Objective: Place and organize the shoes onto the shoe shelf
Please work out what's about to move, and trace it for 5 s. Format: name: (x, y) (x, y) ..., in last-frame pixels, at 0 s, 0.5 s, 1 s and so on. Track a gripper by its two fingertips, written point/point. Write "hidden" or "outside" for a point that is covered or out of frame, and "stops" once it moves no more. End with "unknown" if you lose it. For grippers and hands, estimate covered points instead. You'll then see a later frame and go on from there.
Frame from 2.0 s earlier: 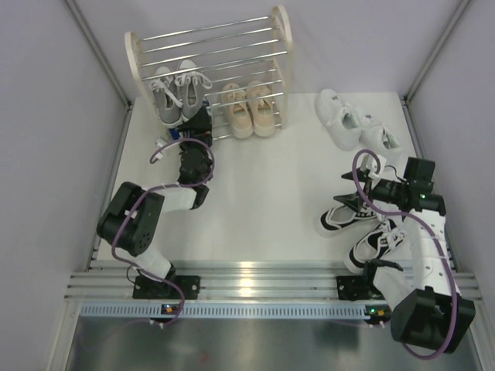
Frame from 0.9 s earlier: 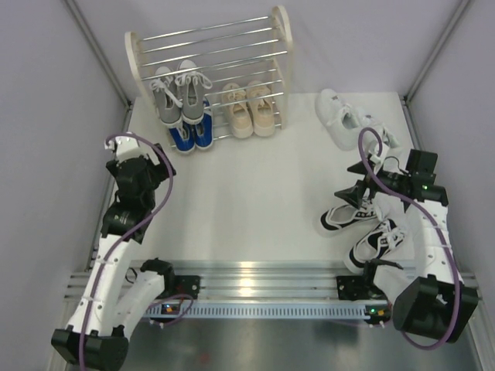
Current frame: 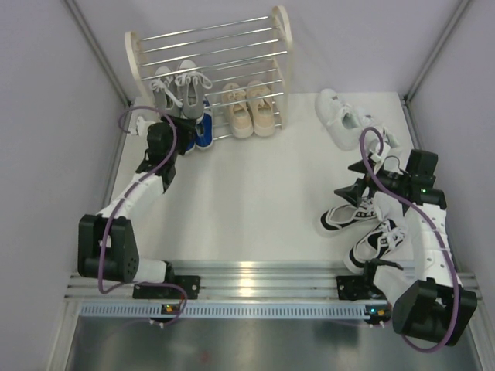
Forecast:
black and white sneaker: (354, 214) (354, 214) (354, 214) (354, 214) (354, 214) (354, 214) (354, 214) (349, 210) (333, 205) (310, 218) (303, 222)
robot's left gripper: (188, 135)/(194, 120) (195, 123)/(196, 113) (200, 116)/(199, 110) (184, 133)/(189, 116) (146, 159)/(173, 153) (157, 178)/(183, 174) (161, 177)/(187, 176) (198, 189)/(215, 188) (233, 207)/(244, 197) (284, 203)/(294, 188) (310, 206)/(316, 191)
robot's right gripper: (335, 190)/(349, 168) (335, 191)/(348, 169) (335, 192)/(348, 169) (336, 191)/(351, 168) (343, 189)/(357, 167) (347, 211)/(358, 188) (349, 208)/(350, 204) (351, 204)/(351, 203) (329, 189)/(329, 187) (308, 210)/(307, 208) (302, 215)/(301, 214)

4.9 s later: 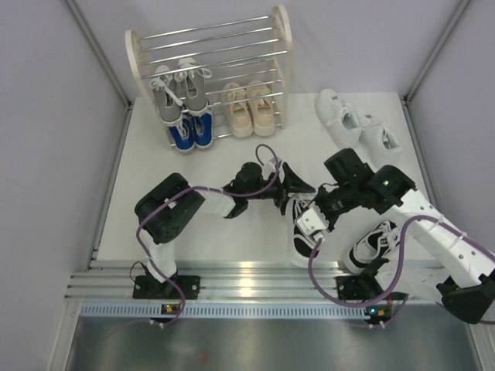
black and white sneaker: (304, 224) (295, 210) (286, 195) (287, 180) (287, 175) (286, 174) (291, 165) (265, 125) (246, 104) (229, 84) (230, 81)
robot's left gripper: (308, 207)/(315, 190) (307, 202)/(310, 195) (277, 177)/(279, 169) (275, 166)/(275, 158) (274, 166)/(274, 157) (274, 164)/(274, 155) (248, 160)/(248, 143) (212, 187)/(222, 178) (189, 201)/(204, 195) (182, 205)/(198, 200) (180, 205)/(196, 200)
robot's right gripper: (302, 216)/(301, 215) (300, 211)/(299, 210) (310, 206)/(305, 172) (307, 213)/(301, 180) (305, 203)/(302, 185) (304, 204)/(302, 187) (311, 199)/(308, 182) (286, 162)/(282, 145) (246, 132)/(243, 117) (238, 116)/(237, 101) (238, 111)/(237, 98)

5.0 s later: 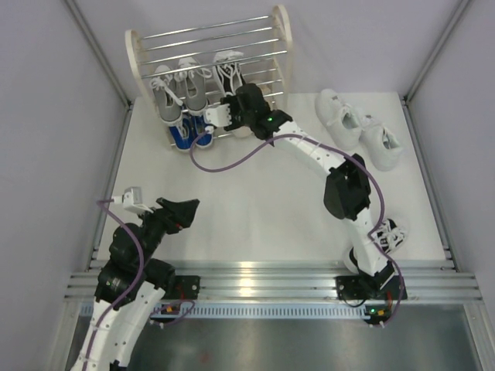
black and white sneaker: (376, 243) (376, 243) (376, 243) (376, 243) (376, 243) (376, 243) (360, 228) (328, 200) (298, 185) (288, 191) (280, 191)
robot's left gripper: (180, 205)/(196, 200) (180, 206)/(196, 200) (180, 207)/(196, 201) (183, 204)/(202, 200) (191, 200)/(210, 200) (197, 200)/(215, 201) (224, 217)/(232, 207) (250, 209)/(257, 199) (268, 193)/(271, 189) (274, 193)/(275, 189) (262, 202)/(271, 196)
robot's right gripper: (238, 111)/(237, 98) (241, 114)/(238, 87) (252, 116)/(249, 85) (320, 170)/(326, 138) (381, 224)/(403, 205) (375, 245)/(391, 230) (381, 212)/(382, 212) (328, 180)/(328, 179) (304, 172)/(304, 171) (304, 178)/(304, 178) (308, 213)/(311, 185)

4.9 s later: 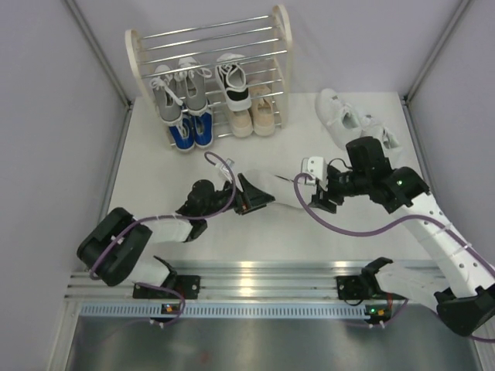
black and white sneaker: (280, 190) (278, 194) (278, 195) (280, 189) (283, 178) (280, 174) (265, 178) (252, 181) stops
robot's left gripper: (267, 203)/(274, 197) (234, 200)/(246, 195) (227, 223)/(235, 211) (236, 220)/(241, 203) (248, 199)/(246, 180) (249, 199)/(248, 178) (248, 186)/(248, 181) (228, 176)/(229, 172) (234, 176)/(235, 175) (233, 173)/(234, 172) (233, 172)/(234, 170)
robot's right gripper: (309, 204)/(310, 184) (292, 210)/(297, 186) (290, 211)/(292, 197) (298, 198)/(297, 187) (305, 183)/(302, 172) (293, 182)/(289, 172) (288, 184)/(283, 174) (304, 199)/(295, 165) (298, 221)/(301, 191) (293, 210)/(299, 183) (283, 196)/(290, 173)

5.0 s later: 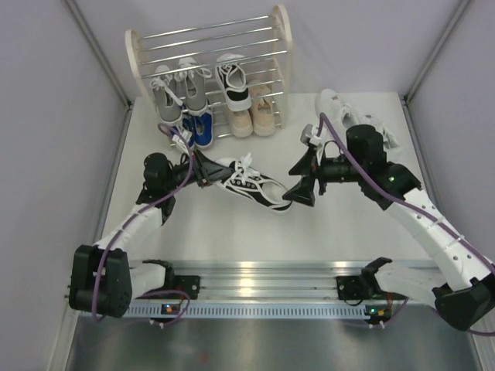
black and white sneaker: (252, 184) (254, 180) (254, 179) (255, 178) (256, 177) (264, 169) (270, 141) (274, 115) (271, 97) (266, 91) (262, 85)
robot's left gripper: (233, 172)/(234, 170) (234, 168)/(235, 166) (233, 167)/(235, 165) (234, 166)/(235, 164) (233, 166)/(235, 164) (204, 137)/(216, 135) (171, 167)/(193, 164) (165, 176)/(188, 174) stops
robot's right gripper: (282, 196)/(289, 173) (274, 189)/(279, 176) (274, 179)/(274, 179) (268, 188)/(278, 165) (271, 175)/(271, 174) (282, 163)/(282, 162) (290, 132)/(291, 132) (295, 110)/(296, 110) (288, 97)/(289, 96) (282, 82)/(283, 82) (276, 83)/(277, 83)

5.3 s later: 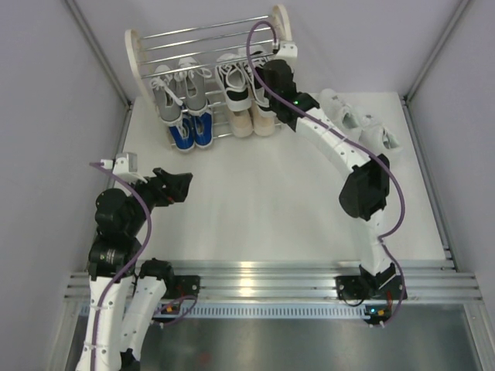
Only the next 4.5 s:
black and white sneaker: (258, 81) (263, 85) (263, 85) (264, 85) (265, 85) (265, 83) (267, 78) (266, 69) (264, 66) (260, 64)
robot's left gripper: (167, 176)/(190, 173) (167, 176)/(190, 173) (167, 176)/(190, 173) (166, 177)/(189, 175) (167, 181)/(190, 181) (168, 183)/(191, 183) stops
robot's right gripper: (273, 84)/(275, 84) (261, 78)/(279, 80) (253, 77)/(283, 76) (254, 117)/(265, 87) (269, 122)/(264, 91) (264, 125)/(260, 96) (263, 116)/(262, 113) (264, 110)/(264, 108) (270, 98)/(269, 96) (268, 95)/(267, 94)

